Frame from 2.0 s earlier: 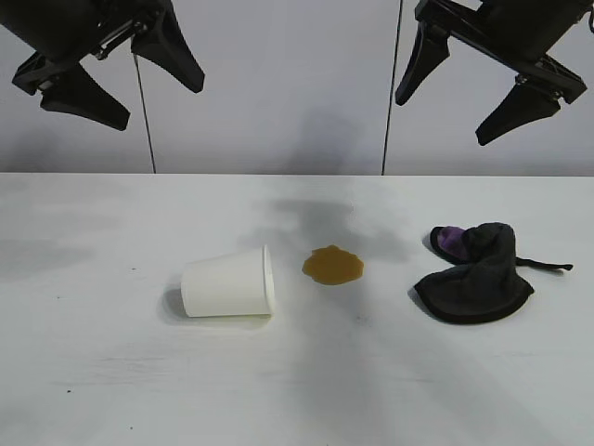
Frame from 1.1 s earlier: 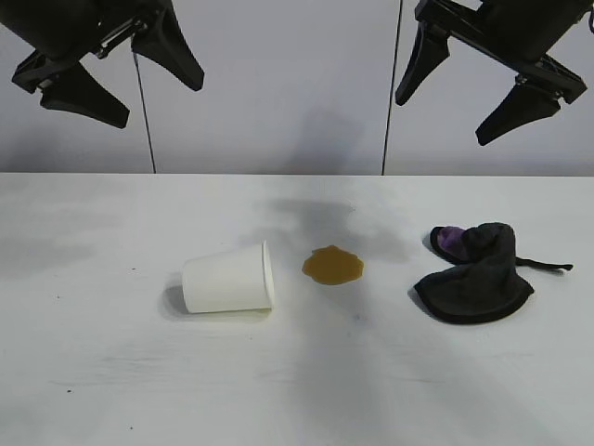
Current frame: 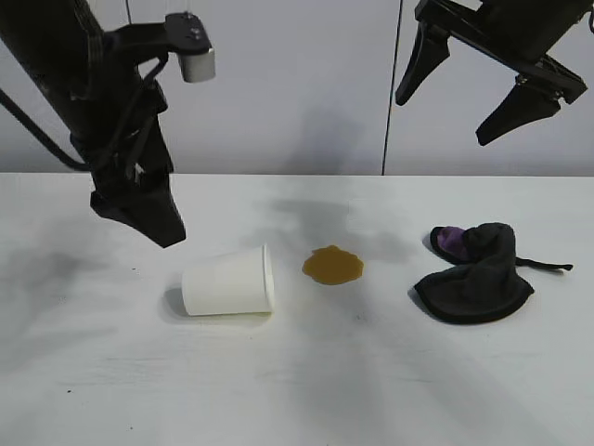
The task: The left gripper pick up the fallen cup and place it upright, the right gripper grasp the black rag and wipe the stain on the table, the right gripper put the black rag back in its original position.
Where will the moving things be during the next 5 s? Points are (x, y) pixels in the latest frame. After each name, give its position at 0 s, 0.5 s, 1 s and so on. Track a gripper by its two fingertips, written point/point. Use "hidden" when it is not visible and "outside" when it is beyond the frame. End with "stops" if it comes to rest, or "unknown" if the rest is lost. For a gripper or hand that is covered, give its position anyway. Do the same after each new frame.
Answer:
white paper cup: (229, 282) (229, 280) (229, 281) (229, 282) (230, 283) (236, 247) (238, 183) (231, 136) (227, 162) (240, 206) (243, 231)
robot's left gripper: (173, 191)/(178, 234) (200, 223)/(208, 267) (226, 243)/(239, 286) (228, 265)/(241, 308) (233, 283)/(244, 319) (250, 285)/(256, 313) (251, 222)/(260, 241) (230, 138)/(237, 151) (223, 163)/(230, 182) (240, 204)/(244, 223) (242, 230)/(245, 252)

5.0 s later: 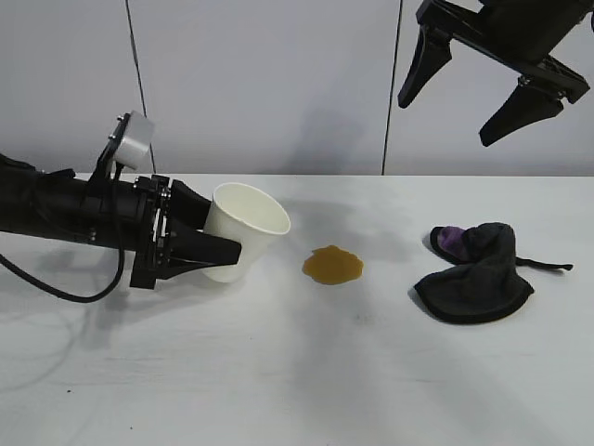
white paper cup: (243, 231) (245, 250) (245, 251) (234, 250) (210, 258) stops
robot's left gripper: (242, 230)/(245, 252) (243, 250)/(245, 274) (243, 250)/(245, 273) (242, 247)/(246, 278) (230, 245)/(237, 272) (228, 190)/(237, 214) (214, 177)/(222, 194) (187, 102)/(200, 110) (100, 51)/(137, 37) (116, 28)/(166, 2) (139, 127)/(190, 102)
robot's right gripper: (421, 113)/(472, 136) (421, 113)/(472, 136) (421, 113)/(472, 136) (421, 113)/(472, 136) (421, 113)/(472, 136) (422, 113)/(472, 136) (422, 115)/(473, 138) (422, 116)/(473, 139) (422, 117)/(473, 139) (424, 112)/(474, 134) (427, 103)/(478, 125)

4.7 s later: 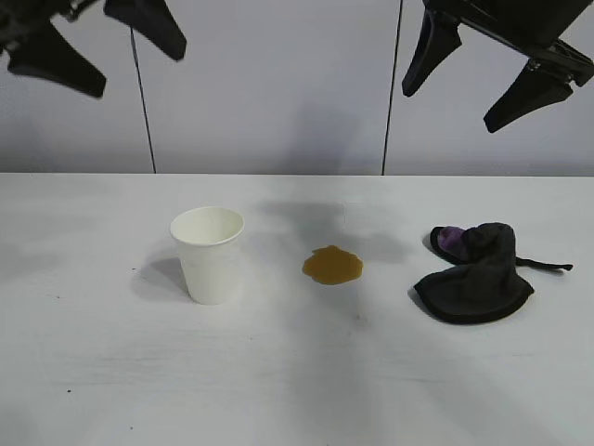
black rag: (477, 276) (477, 276) (477, 276) (477, 276) (477, 276) (476, 276) (427, 260) (335, 256) (361, 261) (387, 265) (376, 273)
robot's left gripper: (127, 90)/(179, 65) (139, 126)/(190, 101) (121, 144)/(173, 126) (116, 146)/(168, 130) (115, 144)/(168, 129) (116, 141)/(168, 125) stops
robot's right gripper: (426, 101)/(477, 123) (427, 102)/(478, 124) (427, 104)/(478, 125) (492, 164)/(547, 168) (486, 241)/(536, 245) (489, 267)/(495, 268) (452, 246)/(454, 246) (341, 219)/(342, 219) (339, 267)/(340, 267) (437, 262)/(438, 262) (342, 265)/(343, 265)

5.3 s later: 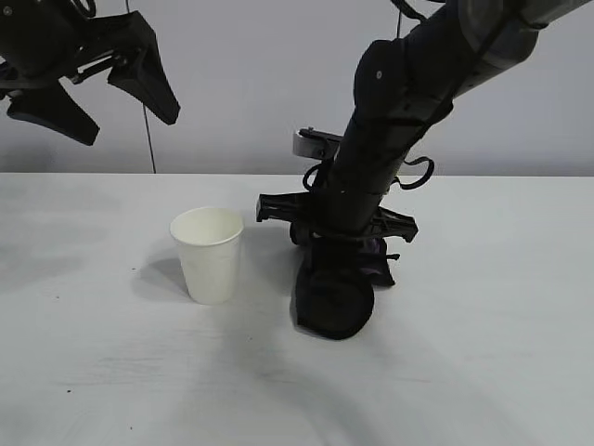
black rag: (339, 282) (330, 287) (371, 268) (411, 248) (411, 246) (450, 227) (457, 245) (450, 271) stops
robot's right gripper: (312, 270)/(313, 271) (286, 279)/(287, 279) (331, 262)/(331, 262) (418, 235)/(418, 235) (370, 241)/(371, 241) (451, 196)/(452, 196) (468, 215)/(469, 215) (443, 205)/(493, 205) (478, 118)/(538, 124) (472, 115)/(530, 131) (466, 147)/(524, 164)

